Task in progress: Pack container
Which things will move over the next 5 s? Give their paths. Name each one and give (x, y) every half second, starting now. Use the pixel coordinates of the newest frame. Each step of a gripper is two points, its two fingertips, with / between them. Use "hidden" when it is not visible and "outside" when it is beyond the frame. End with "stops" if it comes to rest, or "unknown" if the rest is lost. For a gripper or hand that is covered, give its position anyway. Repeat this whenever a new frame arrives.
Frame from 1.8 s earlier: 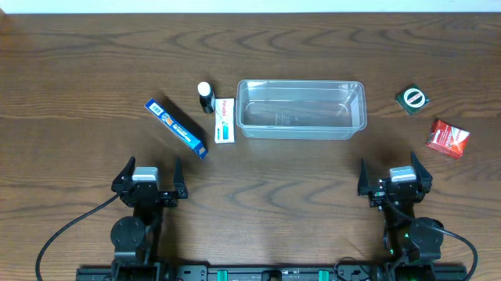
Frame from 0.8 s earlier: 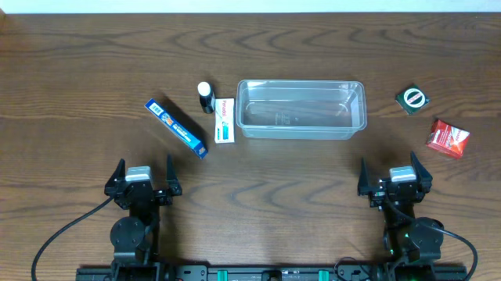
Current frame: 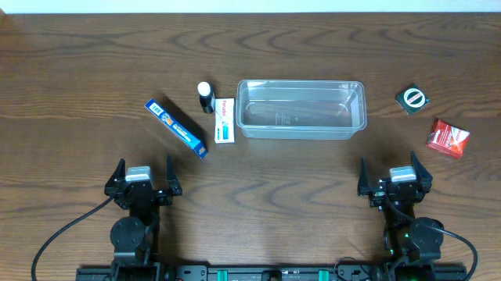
robot's left gripper: (124, 160)/(167, 157) (123, 160)/(167, 157) (124, 160)/(167, 157) (124, 160)/(167, 157) (124, 160)/(167, 157) (124, 160)/(167, 157) (123, 160)/(167, 157) (124, 160)/(167, 157) (138, 159)/(179, 159) (124, 122)/(169, 116) (136, 108)/(178, 100)

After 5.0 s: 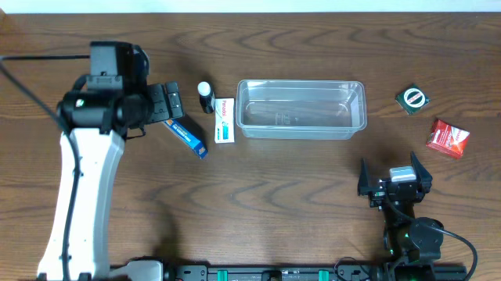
blue KoolFever box: (177, 128) (177, 128) (177, 128) (177, 128) (177, 128) (177, 132) (188, 103) (218, 62) (284, 67) (284, 93) (279, 118)
robot's left gripper: (136, 108)/(178, 100) (150, 132)/(181, 114) (162, 135)/(178, 125) (164, 128)/(177, 120) (165, 126)/(178, 118) (170, 127)/(173, 125) (161, 105)/(164, 104) (215, 53)/(219, 54) (273, 67)/(276, 70) (283, 88)/(285, 95) (279, 99)/(280, 108)

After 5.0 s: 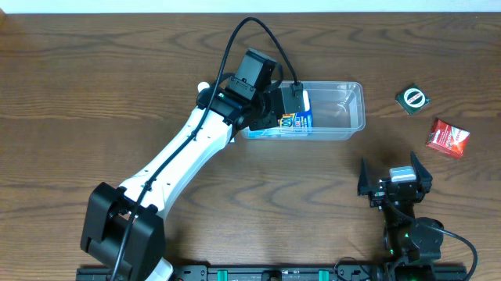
robot's left gripper: (279, 99)/(280, 108) (276, 93)/(278, 100) (242, 84)/(247, 89) (211, 91)/(217, 93) (199, 102)/(213, 100) (222, 111)/(223, 111) (237, 114)/(238, 114) (215, 111)/(240, 112) (209, 111)/(236, 112) (210, 115)/(230, 115) (211, 121)/(233, 121)

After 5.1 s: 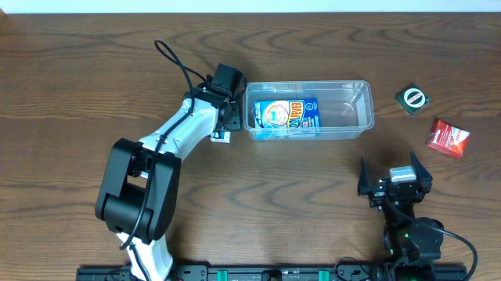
white Panadol box: (222, 121) (222, 121) (222, 121) (220, 114) hidden hidden hidden hidden hidden (280, 116) (280, 116)
robot's left gripper: (211, 121)/(233, 121) (211, 120)/(233, 120) (215, 122)/(229, 122) (211, 120)/(223, 120) (226, 86)/(240, 89) (292, 90)/(300, 103) (286, 97)/(290, 110) (278, 93)/(282, 105) (277, 101)/(281, 113) (275, 92)/(283, 120) (245, 75)/(264, 90)

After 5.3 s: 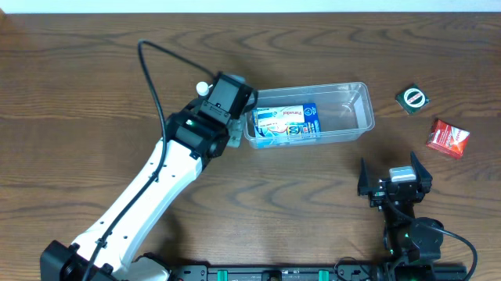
robot's left gripper: (220, 120)/(221, 120) (236, 153)/(237, 153) (263, 161)/(264, 161) (268, 161)/(268, 161) (261, 153)/(262, 153) (259, 144)/(260, 144) (255, 142)/(256, 142) (226, 118)/(229, 118) (169, 98)/(181, 94) (170, 91)/(184, 87) (176, 87)/(191, 82)

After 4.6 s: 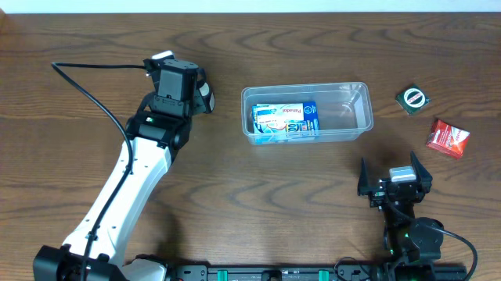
robot's left gripper: (171, 92)/(185, 87) (178, 87)/(193, 83) (182, 86)/(195, 83) (167, 87)/(191, 80) (185, 77)/(208, 72) (188, 81)/(215, 79) (192, 88)/(214, 87) (192, 88)/(212, 87) (193, 86)/(211, 86) (195, 86)/(209, 86) (197, 86)/(207, 86)
robot's right gripper: (364, 159)/(409, 153) (366, 155)/(413, 149) (403, 125)/(453, 133) (460, 82)/outside (456, 95)/(494, 115) (450, 99)/(486, 120) (448, 102)/(484, 122) stops

